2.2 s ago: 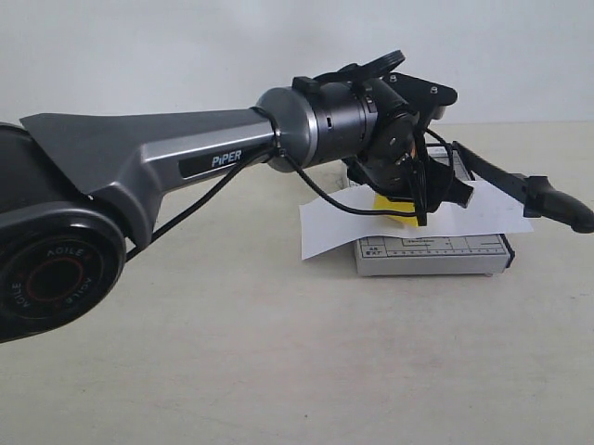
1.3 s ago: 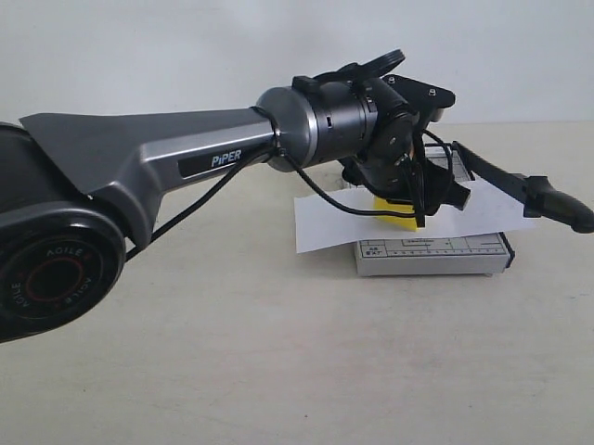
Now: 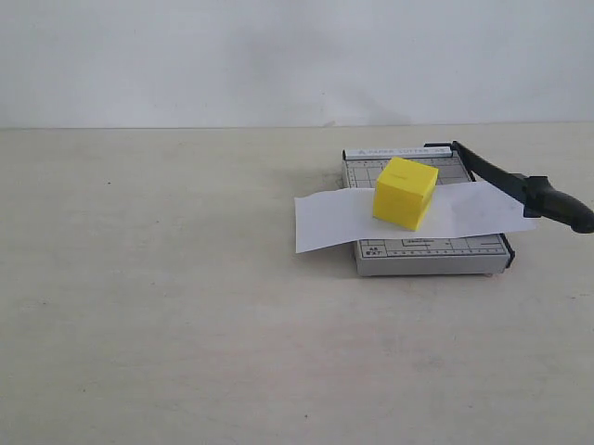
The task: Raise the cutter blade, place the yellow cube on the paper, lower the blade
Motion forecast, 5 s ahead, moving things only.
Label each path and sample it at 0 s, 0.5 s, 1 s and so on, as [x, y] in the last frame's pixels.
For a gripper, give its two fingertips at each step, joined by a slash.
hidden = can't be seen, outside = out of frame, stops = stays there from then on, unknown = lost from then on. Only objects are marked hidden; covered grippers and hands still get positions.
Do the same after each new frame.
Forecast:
right gripper: outside outside outside outside outside outside outside [545, 156]/[541, 124] [533, 180]/[523, 146] [528, 202]/[514, 173] [528, 221]/[512, 192]

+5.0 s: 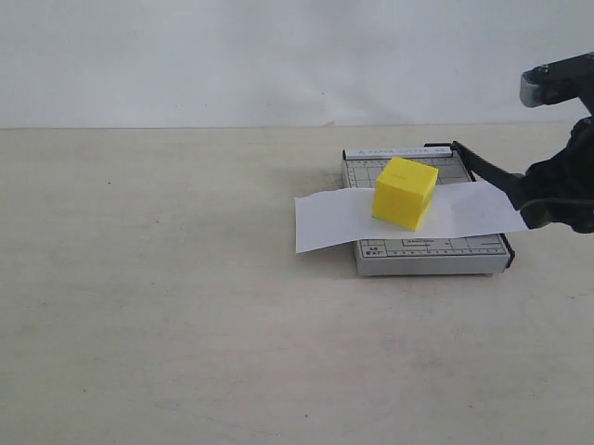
black cutter blade with handle: [527, 189] [525, 198] [523, 206] [521, 214] [519, 220] [517, 226] [516, 230] [515, 232] stops
right gripper: [528, 221]/[512, 192] [520, 230]/[515, 204] [512, 240]/[518, 215] [506, 250]/[520, 226] [503, 260]/[519, 235] [500, 270]/[519, 245] [497, 279]/[518, 256] [495, 282]/[516, 260] [500, 297]/[507, 276] [511, 311]/[497, 291] outside

